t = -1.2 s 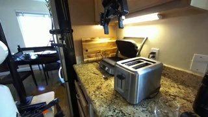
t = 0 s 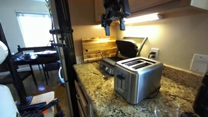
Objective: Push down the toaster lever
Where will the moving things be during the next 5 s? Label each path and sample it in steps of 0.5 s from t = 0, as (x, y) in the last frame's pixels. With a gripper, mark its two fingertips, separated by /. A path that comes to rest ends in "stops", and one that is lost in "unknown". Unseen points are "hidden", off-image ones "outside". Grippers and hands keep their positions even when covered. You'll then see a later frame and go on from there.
gripper: (123, 30)/(109, 35) (120, 43)/(108, 44) (114, 56)/(105, 53) (114, 60)/(105, 56) (114, 61)/(105, 57) (116, 67)/(108, 62) (114, 71)/(110, 68) (113, 72)/(113, 71) (116, 77)/(115, 76) (119, 76)/(119, 76) (119, 79)/(119, 79)

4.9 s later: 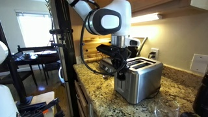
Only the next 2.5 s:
black toaster lever: (121, 78) (121, 84) stops
gripper: (119, 78)/(119, 77) (119, 84)/(119, 84) (119, 86)/(119, 86) (119, 85)/(119, 85) (119, 74)/(118, 74) (119, 69)/(113, 66)

